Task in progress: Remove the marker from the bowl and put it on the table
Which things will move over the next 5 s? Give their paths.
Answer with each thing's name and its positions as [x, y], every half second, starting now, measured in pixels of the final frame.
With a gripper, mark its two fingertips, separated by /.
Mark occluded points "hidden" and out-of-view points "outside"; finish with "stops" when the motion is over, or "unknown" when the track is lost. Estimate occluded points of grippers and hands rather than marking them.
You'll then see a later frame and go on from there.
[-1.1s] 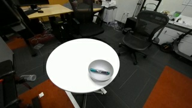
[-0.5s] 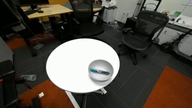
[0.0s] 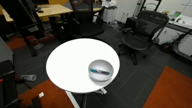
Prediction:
gripper: [42, 36]/[40, 24] [61, 45]/[61, 32] [73, 54]/[74, 41] [80, 59]/[83, 47] [89, 64]/[91, 53] [97, 68]/[99, 58] [101, 73]/[102, 63] [100, 77]/[101, 67] [101, 79]/[102, 69] [102, 79]/[103, 73] [103, 76]/[103, 74]

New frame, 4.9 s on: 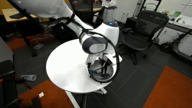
teal marker: [100, 73] [102, 69] [102, 61] [93, 57] [84, 52] [75, 49] [72, 50] [71, 54] stops
gripper: [103, 76]/[103, 74] [106, 73]/[106, 70] [106, 63]/[106, 61] [95, 54]/[95, 52] [86, 51]/[85, 49] [79, 51]/[79, 50] [76, 52]/[76, 50] [74, 56]/[75, 54] [75, 57]/[76, 53] [77, 52]/[77, 45] [78, 45]/[77, 38]

